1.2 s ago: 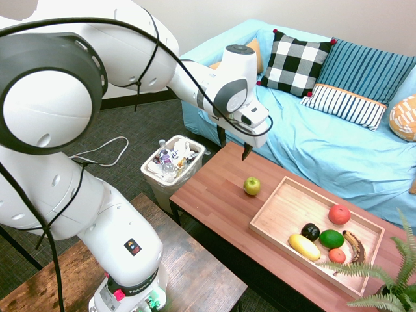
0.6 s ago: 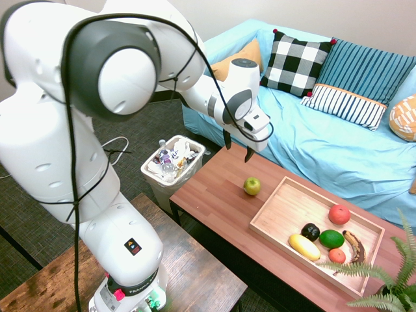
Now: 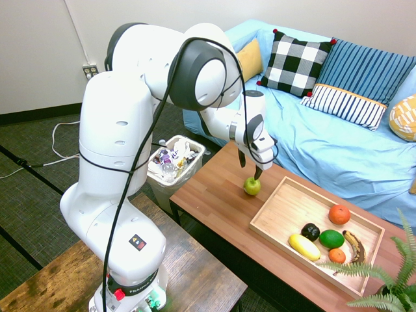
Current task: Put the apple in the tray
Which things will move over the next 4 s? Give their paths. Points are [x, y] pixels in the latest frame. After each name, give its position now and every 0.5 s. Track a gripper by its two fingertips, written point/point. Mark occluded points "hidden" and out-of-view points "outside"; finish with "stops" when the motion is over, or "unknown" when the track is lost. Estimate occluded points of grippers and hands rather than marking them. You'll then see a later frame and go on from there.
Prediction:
green apple: [252, 187] [252, 187] [252, 187] [253, 186] [262, 187] [284, 199] [291, 214] stops
gripper: [257, 176]/[245, 165] [258, 186]/[247, 174] [259, 191]/[249, 180] [258, 191]/[248, 181] [267, 187]/[258, 176] [292, 209]/[283, 196] [295, 221]/[287, 209] [296, 222]/[288, 210] [304, 218]/[294, 202]

